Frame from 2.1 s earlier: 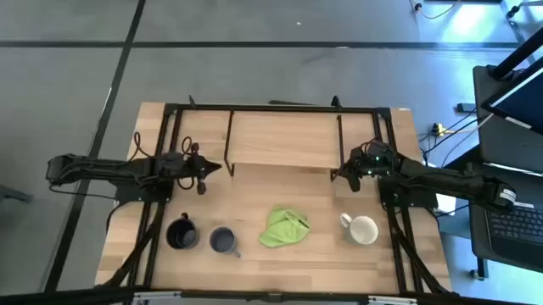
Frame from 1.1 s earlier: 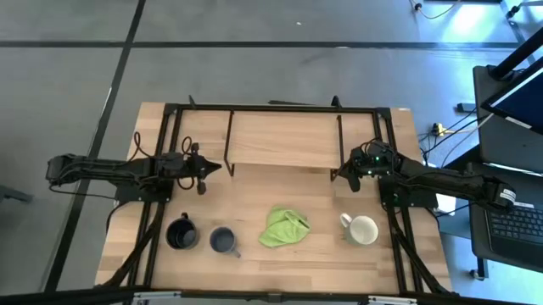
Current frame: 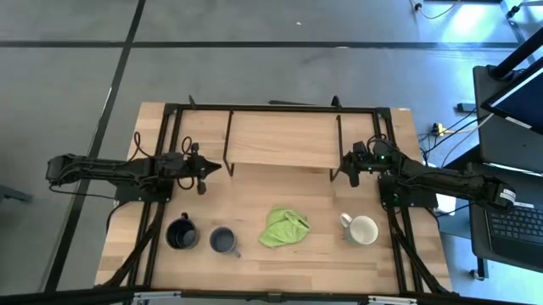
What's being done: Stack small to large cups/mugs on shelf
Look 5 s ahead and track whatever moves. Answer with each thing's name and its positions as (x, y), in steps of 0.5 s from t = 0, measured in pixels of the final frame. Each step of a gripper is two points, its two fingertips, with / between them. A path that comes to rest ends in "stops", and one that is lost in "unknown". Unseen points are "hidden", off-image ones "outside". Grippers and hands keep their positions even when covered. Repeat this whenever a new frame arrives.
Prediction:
robot's right gripper: (330, 164)/(331, 161) (336, 160)/(338, 158) (375, 158)/(379, 155) (371, 189)/(373, 188) (368, 208)/(369, 204) (352, 220)/(353, 216) (351, 217)/(352, 213) (350, 195)/(352, 191) (372, 195)/(374, 188) (377, 201)/(381, 192) (366, 217)/(371, 210)

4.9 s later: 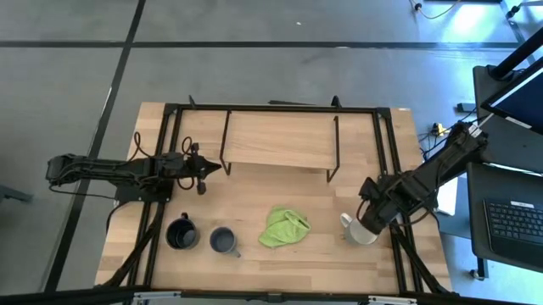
white mug: (361, 230) (361, 230) (361, 230) (361, 228) (353, 222) (346, 215) (336, 200) (315, 149) (311, 139) (311, 140) (315, 137)
robot's right gripper: (369, 212)/(374, 205) (367, 220)/(373, 214) (363, 222)/(369, 217) (366, 220)/(371, 216) (367, 219)/(368, 218) (368, 214)/(368, 213) (339, 188)/(339, 186) (325, 141)/(326, 139) (319, 132)/(321, 131) stops

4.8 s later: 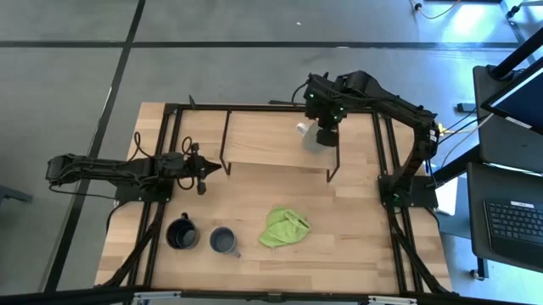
robot's right gripper: (322, 126)/(322, 124) (321, 130)/(321, 128) (319, 126)/(318, 123) (311, 120)/(309, 114) (310, 121)/(308, 110) (307, 115)/(308, 104) (290, 115)/(291, 115) (304, 111)/(304, 110) (299, 119)/(299, 119) (299, 120)/(300, 120) (270, 132)/(273, 127)

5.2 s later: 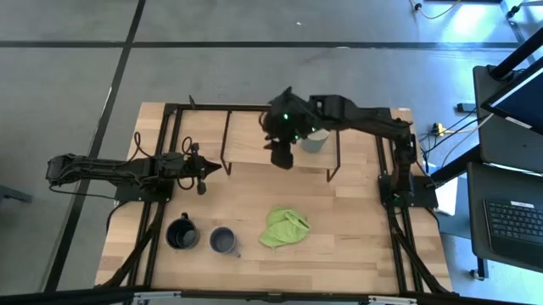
robot's right gripper: (265, 148)/(267, 140) (271, 146)/(272, 137) (271, 156)/(272, 147) (271, 150)/(273, 141) (267, 144)/(270, 135) (272, 143)/(277, 136) (272, 146)/(277, 139) (273, 141)/(278, 134) (273, 141)/(278, 134) (262, 164)/(266, 156) (259, 188)/(258, 178)

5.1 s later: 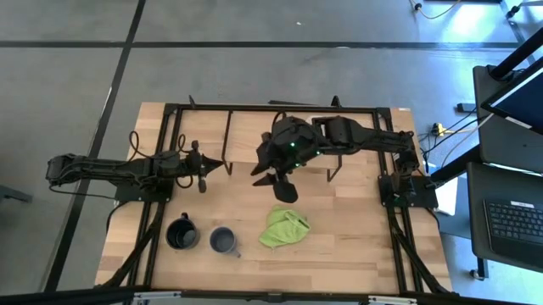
robot's left gripper: (223, 163)/(223, 163) (223, 163)/(223, 163) (225, 160)/(225, 161) (216, 159)/(216, 160) (182, 179)/(182, 179) (181, 209)/(181, 209) (181, 213)/(182, 214) (183, 216)/(184, 222) (183, 221)/(184, 228) (186, 225)/(186, 231) (184, 209)/(185, 217)
robot's right gripper: (254, 186)/(252, 176) (242, 171)/(242, 161) (242, 161)/(243, 151) (253, 153)/(256, 144) (254, 150)/(257, 141) (259, 152)/(262, 143) (259, 156)/(261, 147) (259, 158)/(262, 149) (260, 162)/(263, 153) stops

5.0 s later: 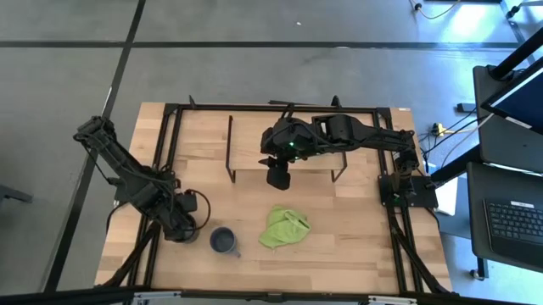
black mug: (182, 230) (183, 230) (183, 230) (187, 230) (204, 208) (231, 177) (260, 149) (272, 139) (279, 133) (280, 136) (282, 138)
robot's left gripper: (184, 209)/(185, 217) (182, 209)/(182, 218) (186, 212)/(187, 220) (188, 218)/(188, 218) (187, 197)/(188, 197) (233, 148)/(233, 149) (258, 131)/(259, 132) (267, 132)/(267, 133) (271, 123)/(272, 123) stops
robot's right gripper: (260, 163)/(262, 154) (261, 163)/(263, 154) (261, 163)/(263, 154) (262, 159)/(265, 150) (295, 137)/(299, 128) (311, 144)/(317, 135) (313, 159)/(320, 151) (309, 164)/(317, 158) (302, 167)/(310, 162) (302, 165)/(310, 159) (310, 143)/(318, 138)

